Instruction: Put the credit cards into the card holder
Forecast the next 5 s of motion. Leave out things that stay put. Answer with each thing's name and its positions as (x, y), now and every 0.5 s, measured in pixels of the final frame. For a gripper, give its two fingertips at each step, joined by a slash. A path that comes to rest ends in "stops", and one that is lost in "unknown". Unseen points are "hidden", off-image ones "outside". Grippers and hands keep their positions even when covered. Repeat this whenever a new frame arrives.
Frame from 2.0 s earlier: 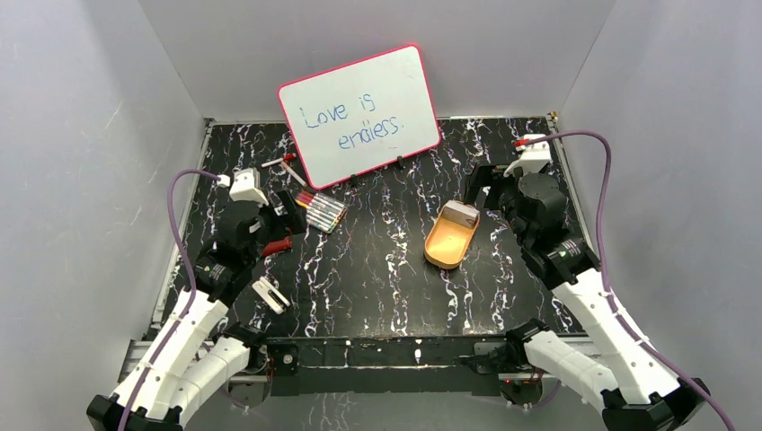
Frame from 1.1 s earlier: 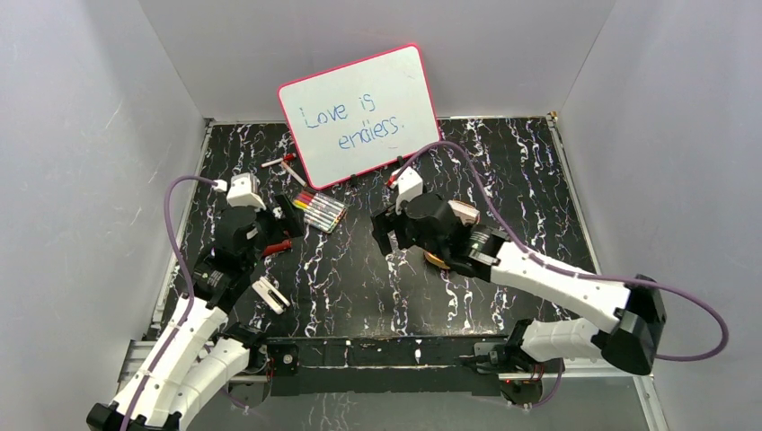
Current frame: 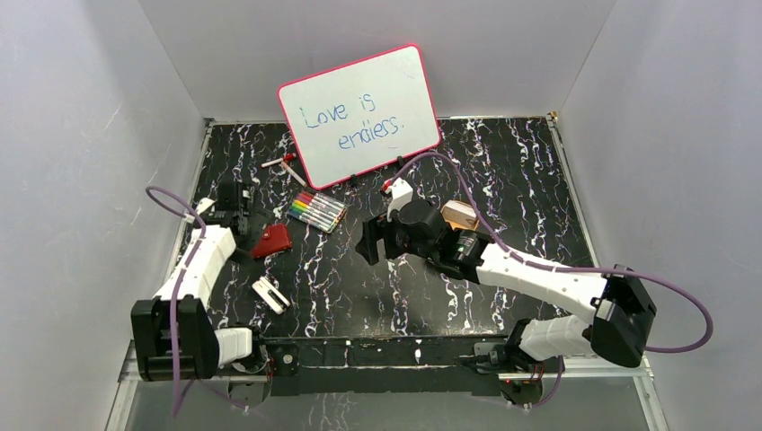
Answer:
red card holder: (270, 240) (270, 240) (272, 240) (272, 240) (272, 240) (272, 240) (272, 240) (273, 239) (273, 239) (291, 246) (327, 256)
robot's left gripper: (249, 256)/(265, 224) (243, 251)/(255, 221) (252, 252)/(263, 230) (255, 255)/(265, 234) (255, 259)/(266, 237) (255, 261)/(266, 239) (255, 262)/(265, 240) (252, 266)/(264, 245) (253, 267)/(264, 246) (251, 267)/(263, 246) (237, 245)/(252, 215)
robot's right gripper: (357, 246)/(381, 234) (362, 246)/(387, 231) (365, 248)/(390, 233) (351, 251)/(375, 237) (315, 240)/(336, 233) (299, 231)/(318, 226) (287, 231)/(304, 228) (285, 233)/(297, 231) (285, 236)/(291, 235) (290, 242)/(290, 242) (297, 234)/(297, 234)

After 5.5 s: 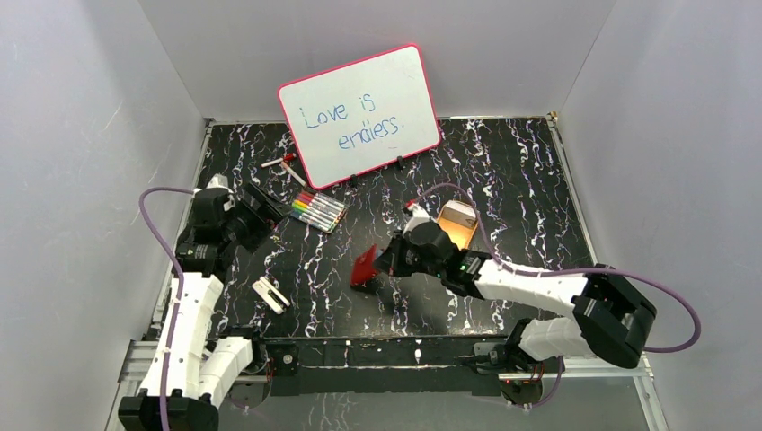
red card holder: (366, 267) (365, 273) (364, 279) (367, 282) stops
robot's left gripper: (272, 231)/(292, 208) (317, 257)/(342, 242) (328, 281)/(350, 267) (335, 293)/(350, 284) (348, 284)/(360, 278) (346, 271)/(361, 265) (352, 284)/(358, 280) (352, 290)/(355, 288) stops
robot's right gripper: (373, 263)/(373, 263) (374, 277)/(384, 279) (395, 247)/(405, 247) (381, 259)/(389, 257) (385, 274)/(391, 273) (392, 281)/(402, 279) (375, 276)/(384, 273) (363, 279)/(375, 275) (365, 279)/(375, 276) (369, 279)/(373, 278) (373, 278)/(373, 278)

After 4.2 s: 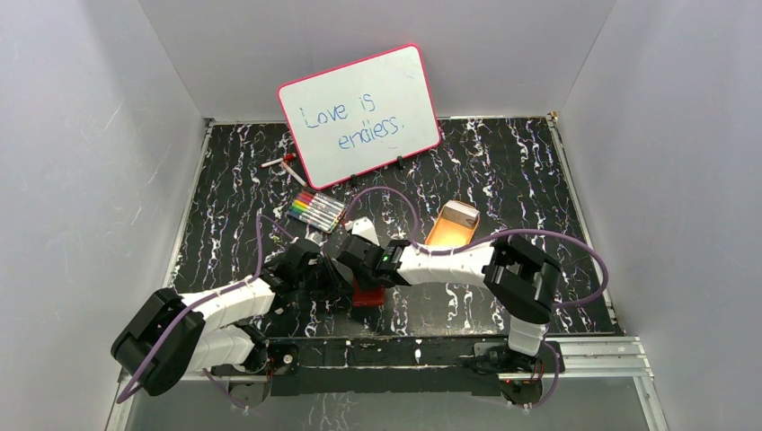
robot's left gripper: (351, 289)/(353, 288) (350, 288)/(351, 287) (347, 289)/(348, 288) (340, 283)/(348, 277) (366, 280)/(367, 279) (368, 286)/(370, 285) (368, 285)/(369, 284) (362, 281)/(366, 279) (356, 281)/(365, 276) (346, 284)/(358, 278) (345, 279)/(367, 274)
robot's right gripper: (364, 281)/(375, 276) (372, 278)/(372, 278) (376, 282)/(376, 282) (380, 285)/(380, 285) (377, 284)/(377, 284) (378, 287)/(378, 287) (382, 284)/(382, 284) (396, 284)/(396, 284) (389, 290)/(406, 287) (389, 292)/(402, 290) (396, 289)/(396, 289)

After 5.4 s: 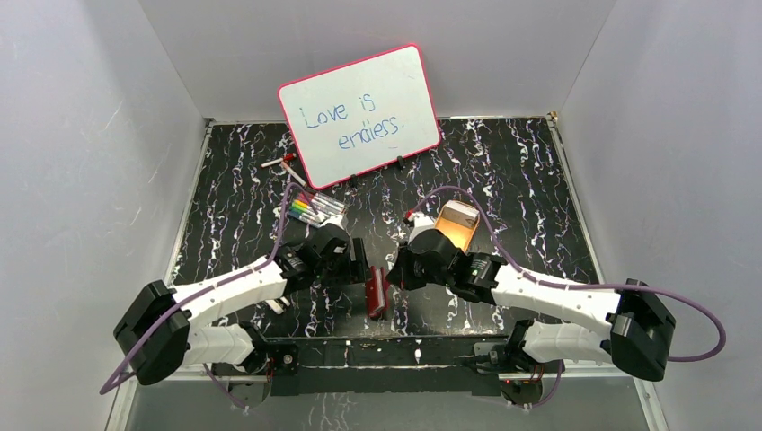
red card holder: (376, 293) (371, 290) (372, 291) (375, 291) (378, 293) (384, 296) (398, 301) (399, 301) (392, 298) (376, 294) (361, 286)
robot's left gripper: (346, 278)/(371, 275) (328, 273)/(351, 266) (340, 277)/(360, 271) (338, 278)/(358, 272) (322, 277)/(339, 270) (329, 283)/(347, 277) (342, 290)/(361, 285) (347, 286)/(366, 281) (347, 282)/(366, 277) (340, 286)/(358, 281) (329, 288)/(348, 280)
robot's right gripper: (388, 277)/(388, 277) (383, 274)/(383, 274) (419, 289)/(419, 289) (412, 272)/(427, 270) (357, 275)/(369, 272) (376, 295)/(392, 291) (393, 300)/(409, 298) (398, 293)/(414, 292) (410, 299)/(425, 300) (385, 289)/(394, 288) (372, 279)/(379, 276)

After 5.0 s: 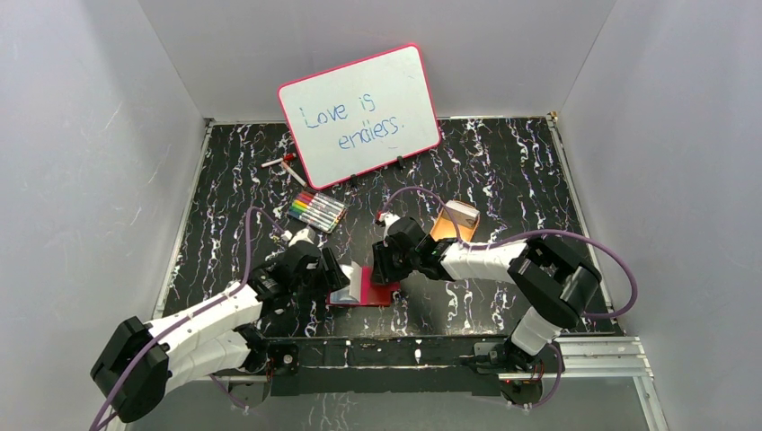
red card holder: (361, 286) (361, 286) (361, 286) (361, 286) (361, 286) (369, 285) (378, 285) (386, 285) stops
robot's left gripper: (329, 288)/(348, 281) (333, 289)/(350, 281) (330, 284)/(348, 276) (334, 285)/(352, 277) (338, 285)/(355, 278) (354, 285)/(369, 280) (358, 283)/(373, 278) (372, 273)/(386, 269) (380, 273)/(393, 269) (391, 267)/(403, 262) (396, 270)/(409, 264)
robot's right gripper: (372, 279)/(379, 276) (372, 279)/(379, 276) (372, 279)/(379, 276) (372, 279)/(379, 277) (372, 280)/(379, 277) (371, 279)/(380, 276) (384, 269)/(399, 268) (388, 269)/(402, 268) (388, 271)/(410, 272) (392, 286)/(418, 283) (389, 288)/(413, 286)

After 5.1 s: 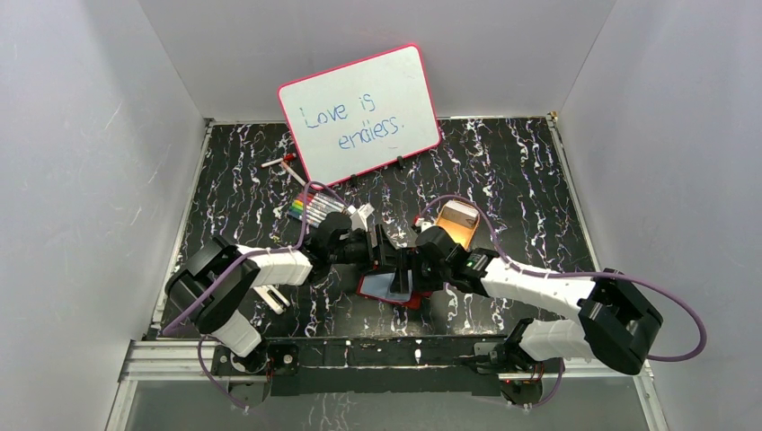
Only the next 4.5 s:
red card holder: (391, 287) (383, 284) (374, 280) stops
robot's left gripper: (396, 270)/(409, 264) (378, 262)/(393, 257) (335, 266)/(354, 260) (332, 272)/(351, 265) (339, 278)/(355, 272) (340, 267)/(355, 261) (336, 254)/(354, 250) (335, 258)/(353, 255) (337, 264)/(355, 262) (337, 265)/(354, 262)
robot's right gripper: (392, 288)/(412, 287) (406, 292)/(412, 291) (389, 281)/(400, 278) (378, 269)/(387, 266) (369, 280)/(379, 279) (385, 248)/(399, 247) (449, 212)/(469, 209) (459, 209)/(479, 202) (458, 211)/(474, 203) (462, 210)/(469, 206)

